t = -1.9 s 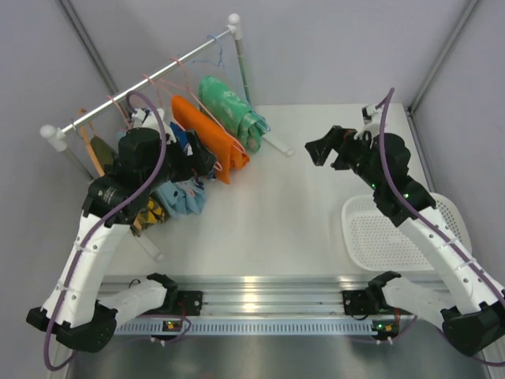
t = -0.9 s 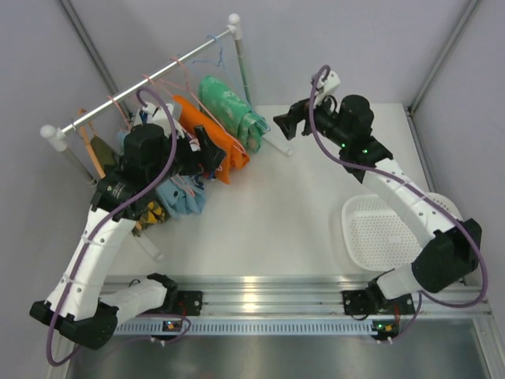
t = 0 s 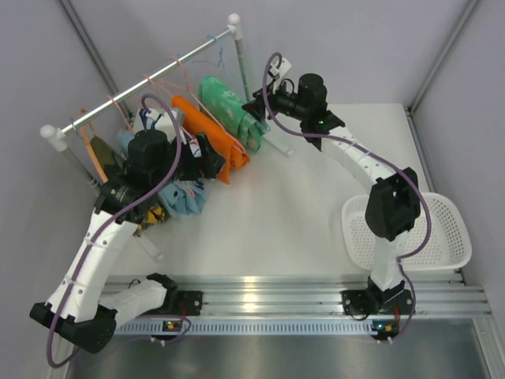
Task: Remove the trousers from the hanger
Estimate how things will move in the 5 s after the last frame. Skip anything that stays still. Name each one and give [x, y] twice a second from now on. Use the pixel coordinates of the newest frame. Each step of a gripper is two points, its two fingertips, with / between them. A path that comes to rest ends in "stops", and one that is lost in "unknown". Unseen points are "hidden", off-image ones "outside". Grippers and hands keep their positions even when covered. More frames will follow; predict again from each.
green tie-dye trousers: [233, 113] [233, 113] [232, 113] [231, 113] [235, 112] [241, 110] [253, 114] [273, 132] [290, 149] [302, 159] [309, 165]
blue wire hanger: [225, 85] [225, 85] [224, 85] [224, 85] [229, 80] [236, 75] [248, 76] [269, 92] [290, 108] [305, 118] [311, 124]
robot's left gripper: [197, 162]/[224, 160] [194, 164]/[221, 162] [191, 163]/[219, 161] [191, 163]/[219, 161] [191, 163]/[219, 161] [192, 163]/[221, 162] [206, 146]/[233, 147] [243, 117]/[265, 118] [293, 110]/[314, 107] [319, 116]/[339, 107] [337, 116]/[347, 109]
robot's right gripper: [241, 107]/[251, 96] [233, 109]/[241, 100] [237, 107]/[241, 102] [238, 107]/[238, 107] [240, 101]/[241, 101] [246, 97]/[246, 97] [256, 93]/[257, 93] [286, 109]/[286, 108] [305, 141]/[306, 141] [318, 146]/[319, 146] [319, 149]/[319, 148]

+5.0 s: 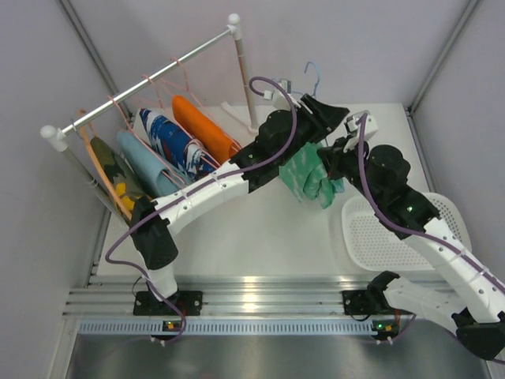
green tie-dye trousers: [309, 165] [312, 169] [311, 171] [295, 169] [298, 165] [294, 161] [297, 152] [305, 150] [312, 143] [362, 132] [432, 170]
blue wire hanger: [312, 124] [312, 126] [312, 133] [301, 131] [298, 132] [294, 128] [294, 128] [290, 135] [285, 145] [278, 157] [275, 164]
robot's left gripper: [338, 116]/[347, 110] [339, 115]/[340, 114] [336, 122]/[336, 122] [318, 124]/[319, 123] [319, 122]/[319, 121] [315, 118]/[315, 118] [314, 118]/[315, 118] [309, 128]/[309, 128] [301, 141]/[301, 141] [287, 158]/[288, 158] [286, 165]/[286, 164]
robot's right gripper: [319, 149]/[319, 149] [320, 148]/[326, 146] [338, 148]/[369, 138] [322, 189]/[351, 171] [301, 187]/[326, 166] [304, 176]/[321, 162] [307, 164]/[315, 159] [320, 147]/[323, 146] [335, 127]/[338, 127] [386, 102]/[389, 103] [477, 138]/[481, 139]

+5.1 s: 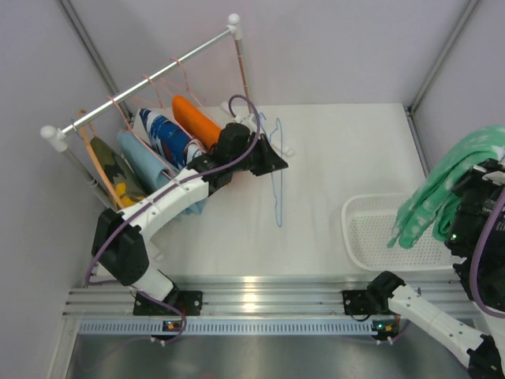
green tie-dye trousers: [451, 186] [445, 227] [448, 234] [438, 229] [414, 221] [392, 213] [392, 214] [396, 214] [380, 203] [369, 194] [364, 190]
blue wire hanger: [275, 166] [274, 168] [273, 171] [273, 174] [273, 173] [272, 173] [274, 174] [283, 181] [282, 179] [281, 176] [280, 175]
white perforated basket: [406, 231] [406, 231] [406, 231] [406, 230] [408, 226] [410, 223] [410, 223] [410, 223] [394, 211] [383, 203] [379, 200]
robot's left gripper: [286, 165]/[286, 165] [285, 168]/[286, 168] [284, 171]/[285, 171] [283, 175]/[284, 175] [283, 174]/[283, 174] [282, 174]/[282, 174] [284, 177]/[285, 177] [295, 185]/[295, 184] [293, 183]/[293, 183] [290, 178]/[291, 178] [290, 177]/[291, 177]
robot's right gripper: [487, 153]/[492, 155] [487, 191]/[491, 193] [498, 208]/[502, 210] [438, 203]/[441, 203] [417, 201]/[420, 201] [381, 188]/[404, 183] [376, 175]/[410, 181] [367, 192]/[392, 203] [348, 180]/[368, 191] [337, 157]/[363, 166] [395, 176]/[420, 191]

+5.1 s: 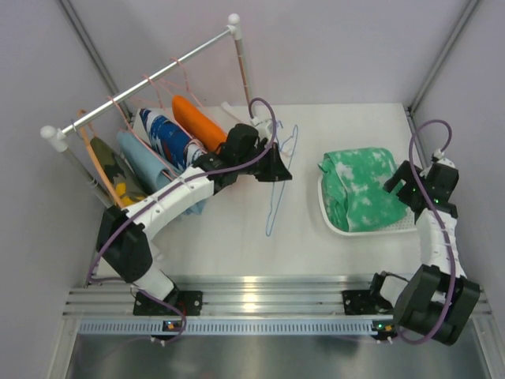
green tie-dye trousers: [363, 189] [363, 189] [364, 189] [363, 189] [363, 189] [370, 186] [377, 183] [380, 185] [376, 188] stops
blue wire hanger: [280, 174] [281, 177] [282, 178] [283, 176] [284, 174] [284, 173] [283, 172] [276, 170] [266, 166] [261, 153] [260, 136]
robot's left gripper: [290, 177]/[291, 178] [291, 179]/[291, 179] [292, 182]/[293, 182] [294, 180]/[295, 180] [294, 179]/[295, 179] [294, 177]/[295, 177] [294, 177]/[294, 177] [292, 178]/[293, 178] [281, 171]/[281, 171] [264, 158]/[264, 158] [265, 128]/[265, 128]
robot's right gripper: [387, 184]/[411, 198] [383, 185]/[406, 196] [384, 182]/[411, 183] [378, 180]/[402, 175] [373, 180]/[394, 177] [376, 180]/[377, 180] [401, 165]/[402, 165] [390, 178]/[405, 177] [411, 147]/[439, 151] [378, 185]/[397, 194] [383, 184]/[402, 194]

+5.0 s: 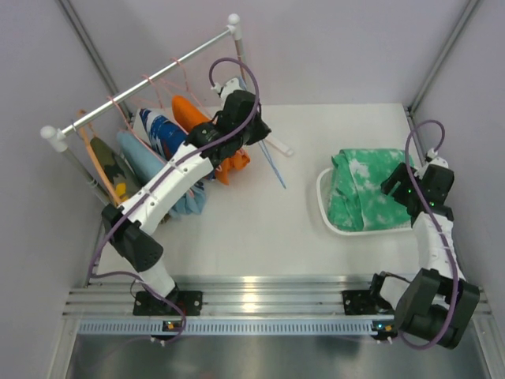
blue wire hanger: [260, 136] [246, 118] [227, 101] [214, 92] [205, 84] [204, 83] [209, 86] [216, 91] [218, 94] [217, 94] [214, 92]
robot's left gripper: [265, 128]/[265, 128] [254, 114]/[254, 114] [232, 92]/[233, 91] [229, 85]/[229, 85] [215, 76]/[215, 76] [214, 80]/[215, 80] [212, 85]/[226, 75] [208, 74]/[231, 62] [183, 84]/[210, 75] [160, 112]/[187, 101] [143, 123]/[172, 111]
robot's right gripper: [383, 184]/[403, 194] [394, 164]/[416, 173] [395, 160]/[417, 169] [395, 160]/[418, 168] [393, 160]/[416, 168] [392, 161]/[415, 169] [378, 147]/[406, 151] [310, 117]/[335, 103] [250, 102]/[272, 86] [223, 94]/[243, 80] [219, 102]/[235, 92]

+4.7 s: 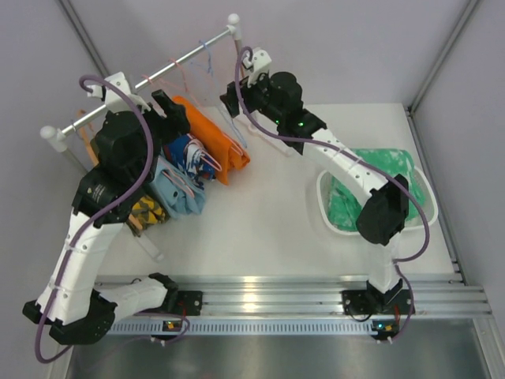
blue wire hanger: [216, 94] [212, 89] [211, 88] [217, 95] [217, 97] [212, 91] [211, 89] [212, 89] [217, 87] [228, 82] [235, 77]
robot's left gripper: [154, 117]/[182, 106] [140, 128]/[168, 116] [136, 130]/[164, 117] [138, 131]/[166, 120] [141, 133]/[169, 122] [141, 133]/[170, 122] [141, 133]/[170, 123] [143, 135]/[172, 125] [143, 135]/[172, 125] [144, 134]/[175, 126] [156, 133]/[187, 127]
robot's right gripper: [220, 97]/[240, 84] [224, 96]/[231, 92] [231, 86]/[231, 85] [230, 87]/[241, 82] [224, 86]/[238, 79] [216, 91]/[228, 84] [221, 94]/[232, 87] [220, 96]/[231, 89] [228, 95]/[231, 93] [239, 77]/[245, 74] [246, 81]/[268, 73]

